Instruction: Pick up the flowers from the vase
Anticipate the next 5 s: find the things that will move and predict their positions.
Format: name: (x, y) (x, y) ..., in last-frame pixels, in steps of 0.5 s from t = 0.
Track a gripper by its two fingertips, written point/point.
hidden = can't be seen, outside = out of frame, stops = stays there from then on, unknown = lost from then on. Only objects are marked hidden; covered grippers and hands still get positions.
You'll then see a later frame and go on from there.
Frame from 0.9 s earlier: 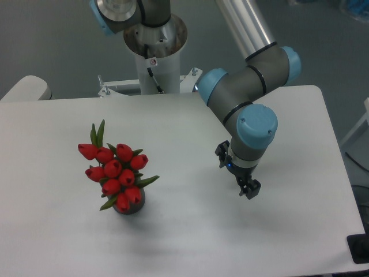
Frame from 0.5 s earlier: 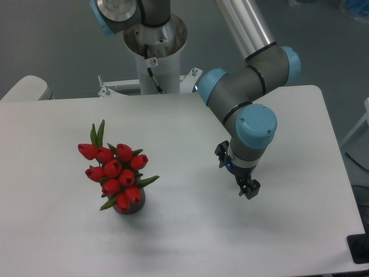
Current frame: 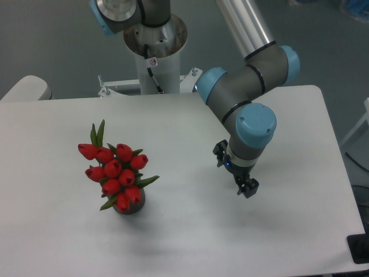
red tulip bouquet: (115, 172) (115, 172) (115, 172) (115, 172) (115, 172) (114, 173) (115, 171) (108, 170) (107, 166) (109, 155) (115, 137)
gripper: (240, 191)/(221, 166) (234, 192)/(215, 167) (215, 185)/(194, 160) (185, 184)/(161, 158) (157, 187)/(133, 158) (136, 186)/(115, 156) (124, 185)/(103, 154) (115, 183)/(100, 159) (110, 172)/(109, 172) (108, 163)/(108, 163) (105, 148)/(105, 147)

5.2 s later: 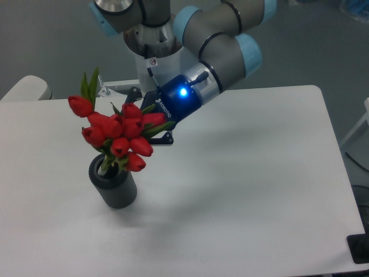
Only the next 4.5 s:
red tulip bouquet: (118, 129) (133, 120) (160, 113) (201, 130) (226, 166) (226, 177) (220, 180) (219, 184) (221, 189) (222, 192)
gripper: (113, 143)/(113, 142) (130, 136)/(129, 134) (149, 126)/(147, 125) (196, 142)/(194, 141) (228, 173)/(227, 172) (229, 173)/(228, 172) (224, 171)/(223, 171) (224, 175)/(224, 174) (226, 185)/(225, 184) unknown

